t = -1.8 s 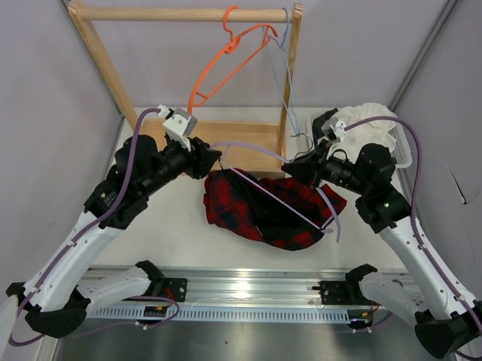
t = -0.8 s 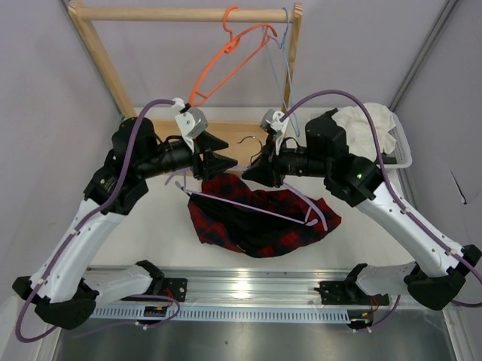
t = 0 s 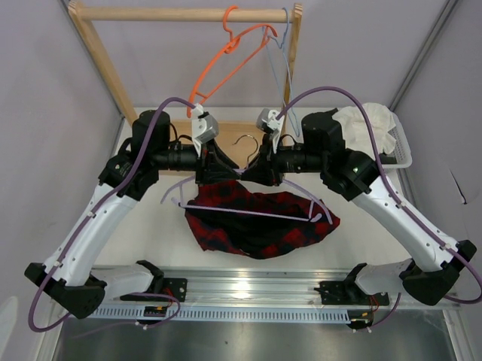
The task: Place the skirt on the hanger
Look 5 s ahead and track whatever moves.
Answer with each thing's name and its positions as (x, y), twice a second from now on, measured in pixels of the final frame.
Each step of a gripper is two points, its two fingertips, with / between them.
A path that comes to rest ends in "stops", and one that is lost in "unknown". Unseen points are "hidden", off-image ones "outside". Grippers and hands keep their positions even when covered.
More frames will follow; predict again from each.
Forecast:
purple hanger: (247, 187) (244, 179) (242, 175) (242, 173) (242, 163) (246, 160) (251, 164) (249, 143) (249, 117) (249, 101) (252, 91)
red plaid skirt: (256, 221) (253, 225) (252, 226) (251, 224) (249, 216) (253, 214) (261, 217) (257, 208) (250, 193) (248, 179) (248, 171)
orange hanger: (229, 59) (229, 59) (229, 59) (229, 59) (229, 59) (229, 59) (229, 59) (229, 59) (226, 57) (219, 51) (213, 49)
light blue hanger: (282, 74) (282, 74) (282, 74) (282, 74) (282, 74) (282, 74) (282, 74) (282, 74) (282, 73) (277, 71) (270, 68)
robot's left gripper: (239, 169)/(240, 174) (240, 172)/(240, 172) (231, 162)/(231, 162) (230, 161)/(230, 161) (226, 144)/(229, 151) (201, 107)/(214, 115) (167, 62)/(193, 71) (189, 63)/(211, 72) (193, 61)/(212, 70) (205, 66)/(207, 67) (203, 71)/(203, 71)
robot's right gripper: (241, 175)/(242, 172) (245, 175)/(245, 173) (265, 163)/(267, 153) (260, 166)/(260, 162) (256, 159)/(256, 157) (266, 155)/(267, 154) (263, 159)/(264, 158) (256, 133)/(258, 132) (256, 111)/(259, 110) (253, 92)/(256, 92) (252, 85)/(255, 84)

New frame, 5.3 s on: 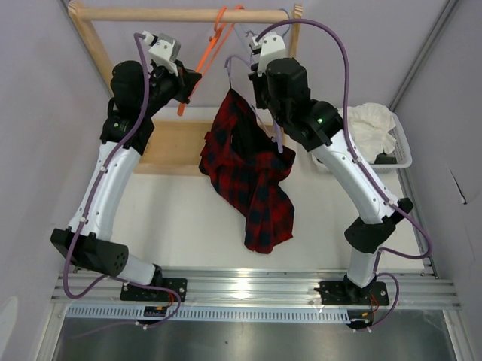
purple hanger: (256, 88) (257, 85) (257, 81) (254, 78) (256, 62) (259, 56) (259, 57) (263, 62) (263, 64) stops
red plaid skirt: (249, 168) (249, 166) (249, 162) (247, 157) (243, 139) (244, 134) (243, 134) (246, 139) stops
robot's left gripper: (199, 73)/(199, 73) (199, 74)/(199, 74) (198, 75)/(198, 75) (197, 75)/(197, 75) (197, 75)/(197, 75) (199, 75)/(199, 75) (198, 76)/(198, 76) (194, 80)/(198, 82) (190, 90)/(203, 94) (167, 88)/(186, 89) (160, 94)/(183, 94)
robot's right gripper: (258, 84)/(261, 83) (258, 84)/(261, 83) (262, 75)/(264, 74) (255, 78)/(258, 77) (261, 56)/(264, 55) (263, 50)/(265, 49) (262, 50)/(265, 50) (269, 59)/(272, 58) (269, 59)/(272, 58) (266, 60)/(269, 60) (259, 62)/(269, 61)

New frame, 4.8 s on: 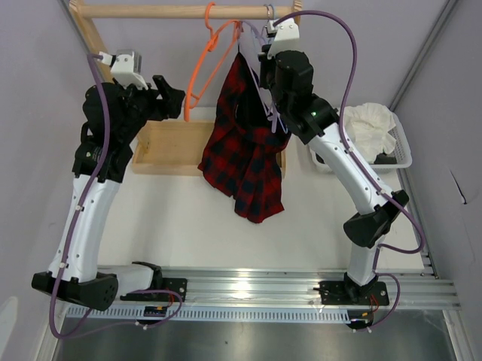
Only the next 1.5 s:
robot's left gripper: (159, 90)/(182, 91) (162, 97)/(185, 97) (154, 98)/(179, 96) (146, 116)/(171, 114)
robot's right gripper: (264, 61)/(267, 61) (252, 72)/(277, 70) (271, 83)/(299, 83) (310, 128)/(336, 133)

